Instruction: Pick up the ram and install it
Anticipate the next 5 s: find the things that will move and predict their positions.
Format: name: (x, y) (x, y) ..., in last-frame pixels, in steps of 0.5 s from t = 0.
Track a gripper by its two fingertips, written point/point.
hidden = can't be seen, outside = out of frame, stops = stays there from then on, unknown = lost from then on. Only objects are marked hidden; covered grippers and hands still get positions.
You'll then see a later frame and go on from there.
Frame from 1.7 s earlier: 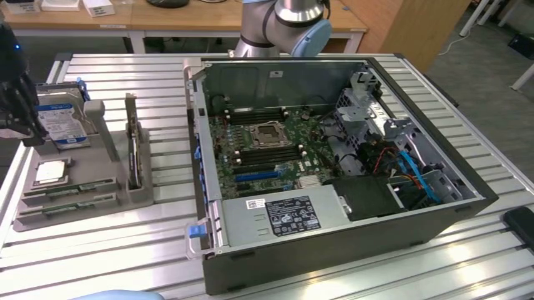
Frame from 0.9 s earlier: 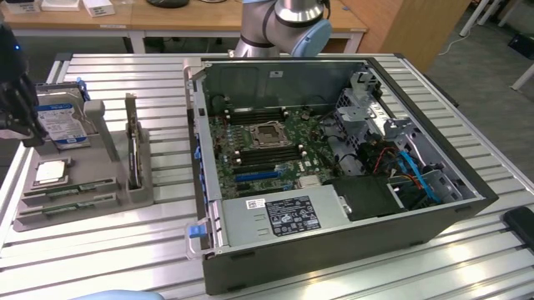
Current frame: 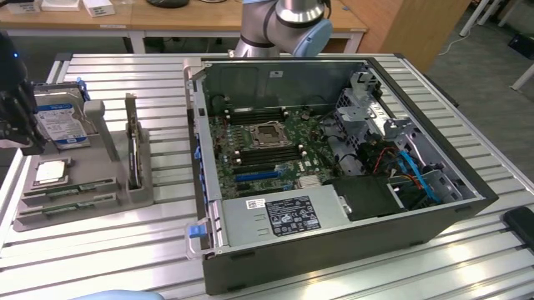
gripper: (36, 146)/(34, 153) (35, 152)/(34, 159) (35, 158)/(33, 165) (36, 162)/(34, 169) (37, 167)/(36, 174) (40, 171)/(38, 179) (44, 175)/(42, 183) (49, 178)/(47, 185) (50, 179)/(49, 186) stops

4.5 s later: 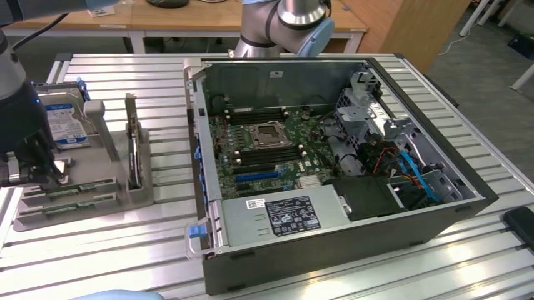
gripper: (52, 181)/(51, 188) (53, 181)/(52, 188) (54, 181)/(52, 189) (55, 182)/(54, 190) (57, 182)/(56, 189) (58, 183)/(57, 190) (59, 185)/(58, 192) (60, 188)/(59, 195) (61, 191)/(60, 198) (63, 194)/(62, 201) (64, 196)/(63, 203)

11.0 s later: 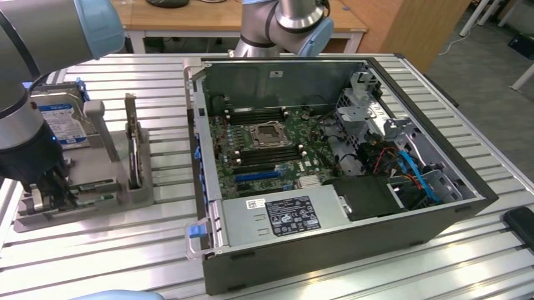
green RAM stick: (66, 206) (65, 205) (64, 204) (63, 203) (62, 200) (60, 198) (58, 196) (55, 194) (53, 192) (51, 190) (48, 187)
gripper: (67, 206)/(67, 208) (66, 205)/(66, 207) (66, 204)/(66, 206) (65, 203)/(65, 205) (63, 201)/(63, 203) (61, 198)/(61, 200) (60, 196)/(59, 197) (58, 193)/(57, 195) (56, 191)/(55, 193) (54, 189)/(53, 191) (51, 185)/(50, 187)

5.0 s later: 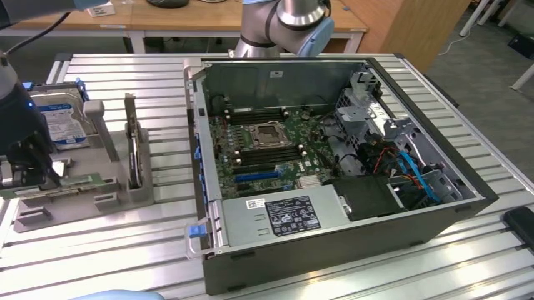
green RAM stick: (48, 187) (44, 183) (40, 178) (37, 174) (33, 170) (28, 165) (23, 159) (18, 153) (13, 147) (8, 142) (7, 140)
gripper: (51, 185)/(50, 187) (47, 181)/(47, 183) (43, 176)/(42, 178) (38, 171)/(38, 173) (33, 166)/(33, 168) (29, 162)/(28, 163) (25, 157)/(24, 159) (19, 152)/(18, 154) (13, 145)/(12, 147) (6, 139)/(5, 141) (2, 134)/(1, 136)

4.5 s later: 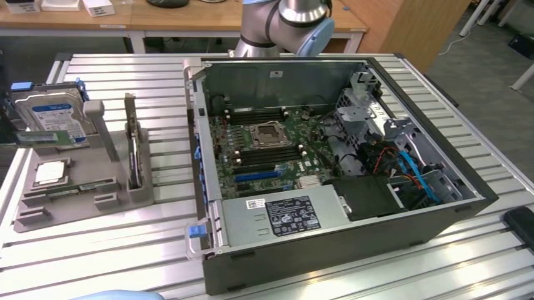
green RAM stick: (8, 142) (7, 140) (6, 138) (10, 137) (26, 135) (46, 133) (64, 131) (83, 127) (98, 125) (108, 123) (117, 122)
gripper: (6, 139)/(5, 141) (2, 134)/(1, 136) (2, 134)/(1, 136) (9, 134)/(8, 136) (27, 132)/(26, 134) (48, 131)/(47, 132) (68, 129)/(68, 130) (88, 125)/(88, 127) (106, 122)/(106, 123) (115, 120)/(114, 122) (116, 120)/(116, 122)

